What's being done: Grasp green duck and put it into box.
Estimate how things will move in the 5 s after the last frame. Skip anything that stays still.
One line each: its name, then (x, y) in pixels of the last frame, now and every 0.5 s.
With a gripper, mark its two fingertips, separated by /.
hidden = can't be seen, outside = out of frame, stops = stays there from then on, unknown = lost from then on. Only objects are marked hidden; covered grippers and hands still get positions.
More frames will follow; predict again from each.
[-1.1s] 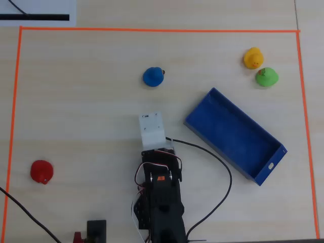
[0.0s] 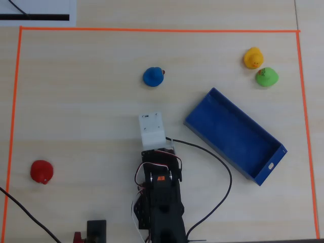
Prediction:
green rubber duck: (267, 77) (267, 77) (267, 77) (267, 77) (267, 77) (267, 77) (267, 77) hidden (267, 77) (268, 80) (270, 94)
gripper: (158, 151)/(156, 151) (158, 151)/(156, 151) (158, 151)/(156, 151) (158, 151)/(157, 151) (161, 128)/(161, 128) (262, 64)/(250, 53) (288, 73)/(276, 58) (282, 69)/(269, 55) (283, 78)/(270, 63) (276, 83)/(263, 69) (275, 81)/(273, 79)

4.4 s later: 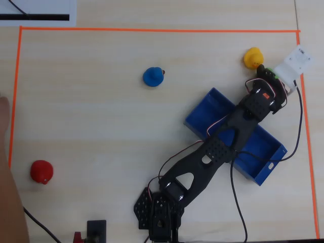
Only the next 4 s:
green rubber duck: (268, 77) (270, 91) (271, 106) (256, 127) (248, 136) (244, 138) stops
gripper: (277, 82)/(265, 68) (275, 81)/(271, 77) (283, 89)/(281, 87) (254, 133)/(252, 131) (247, 138)/(245, 136) (250, 139)/(238, 128) (215, 49)/(215, 49) (157, 145)/(157, 145) (157, 151)/(157, 151)

